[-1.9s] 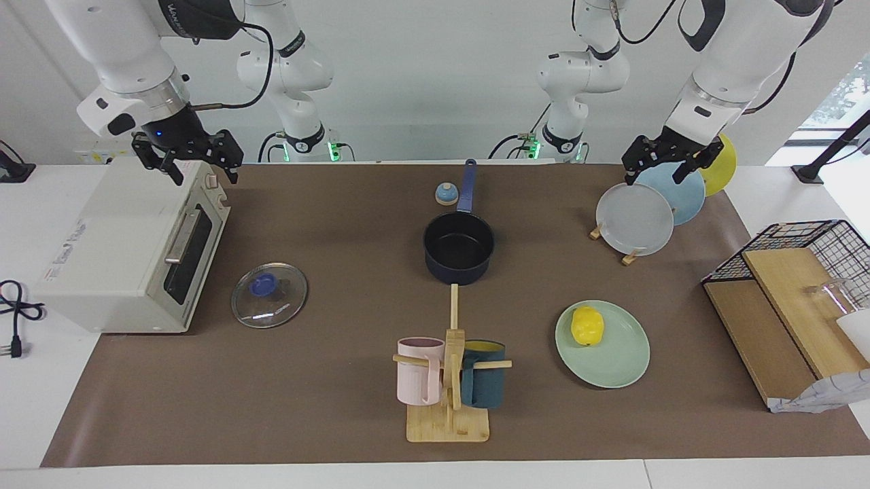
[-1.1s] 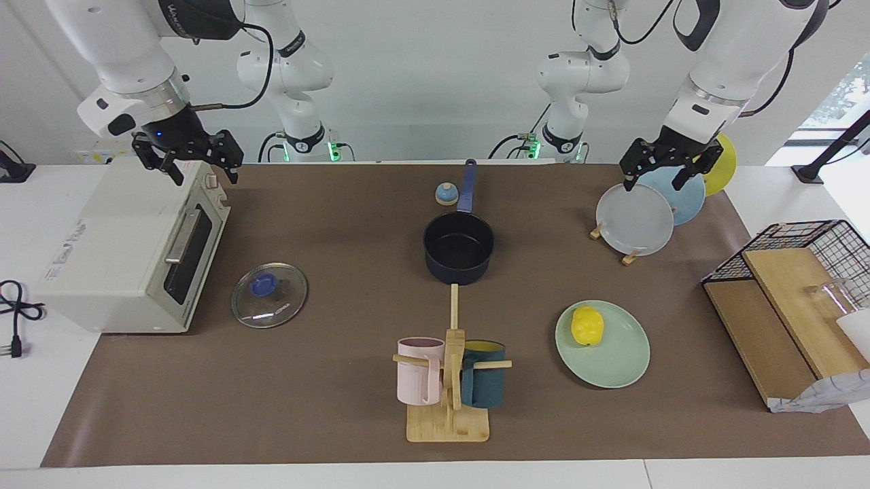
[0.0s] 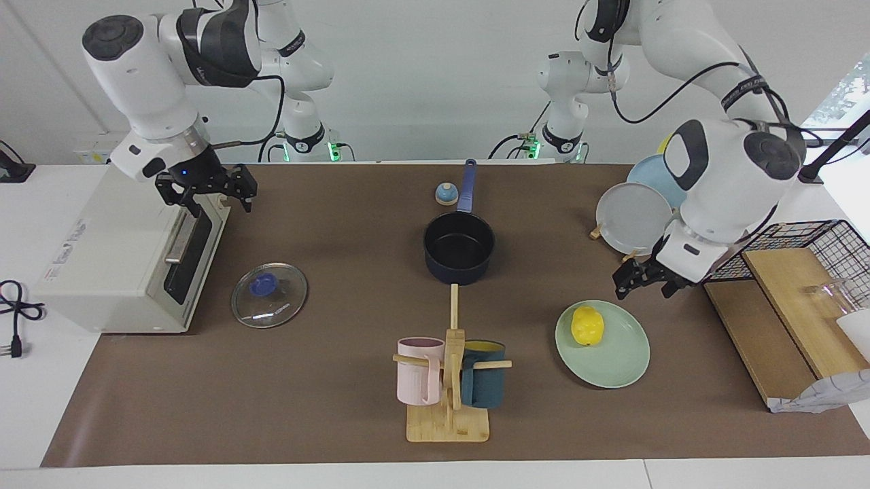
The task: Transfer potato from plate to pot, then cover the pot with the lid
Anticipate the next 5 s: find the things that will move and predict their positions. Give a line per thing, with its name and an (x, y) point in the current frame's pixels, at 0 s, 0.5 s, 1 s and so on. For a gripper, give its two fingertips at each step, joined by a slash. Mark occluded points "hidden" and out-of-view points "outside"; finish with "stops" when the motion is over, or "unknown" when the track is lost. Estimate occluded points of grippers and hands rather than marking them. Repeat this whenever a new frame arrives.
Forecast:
yellow potato: (587, 326) (587, 326) (587, 326) (588, 327) (593, 327) (604, 313) (588, 262) (542, 254) (496, 246) (463, 241) (461, 243)
glass lid with blue knob: (269, 295) (269, 295) (269, 295) (269, 295) (269, 294) (269, 290) (279, 285) (308, 278) (337, 270) (357, 265) (358, 265)
robot's left gripper: (623, 295)/(665, 293) (589, 332)/(629, 334) (578, 334)/(617, 337) (574, 333)/(613, 336) (582, 333)/(607, 336) (597, 323)/(625, 326) (568, 258)/(597, 260) (487, 235)/(514, 237) (449, 242)/(472, 245) (449, 248)/(471, 250) (446, 249)/(468, 251)
robot's right gripper: (199, 214)/(247, 209) (219, 268)/(262, 262) (236, 281)/(276, 275) (244, 289)/(283, 283) (254, 291)/(280, 286) (257, 287)/(275, 283) (270, 282)/(289, 277) (317, 270)/(336, 266) (345, 259)/(364, 257) stops

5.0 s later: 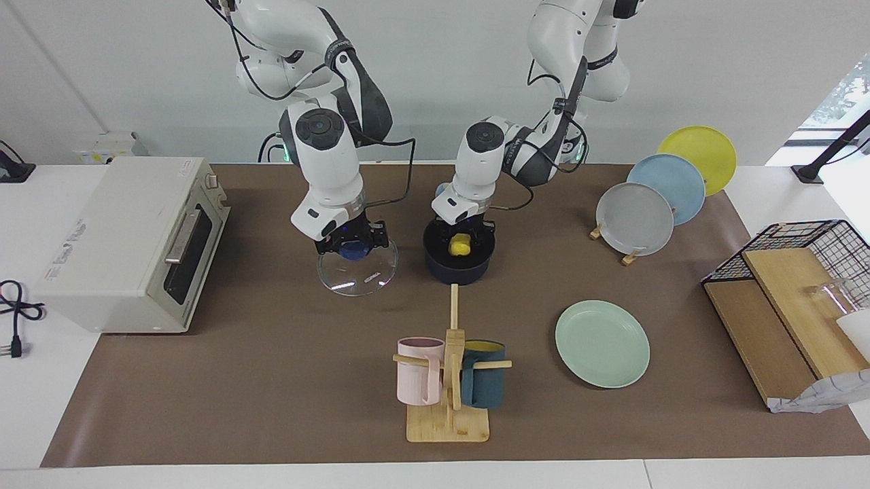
glass lid with blue knob: (357, 265) (361, 263) (375, 258) (440, 233) (469, 235) (465, 240) stops
robot's left gripper: (446, 249)/(468, 251) (443, 246)/(479, 249) (502, 221)/(544, 224) (587, 199)/(633, 202) (612, 200)/(658, 204) (628, 197)/(674, 198) (637, 182)/(684, 182) (629, 182)/(676, 182) (635, 183)/(681, 182) stops
robot's right gripper: (347, 259)/(366, 257) (349, 258)/(367, 256) (362, 253)/(381, 252) (439, 223)/(457, 223) (460, 234)/(477, 233) (456, 237)/(473, 237) stops

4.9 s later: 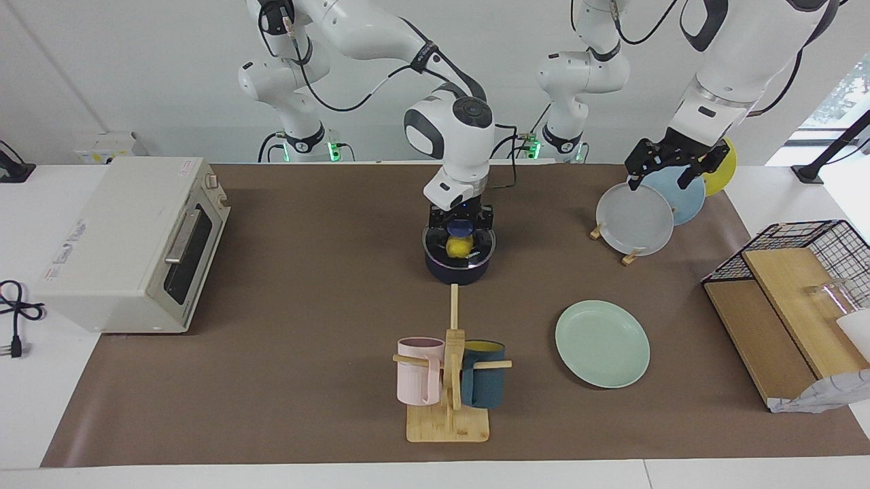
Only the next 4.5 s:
robot's right gripper: (450, 238)/(467, 238) (445, 238)/(468, 238) (434, 237)/(471, 239) (422, 229)/(462, 232) (300, 216)/(346, 220) (209, 166)/(260, 170) (181, 180)/(229, 183) stops

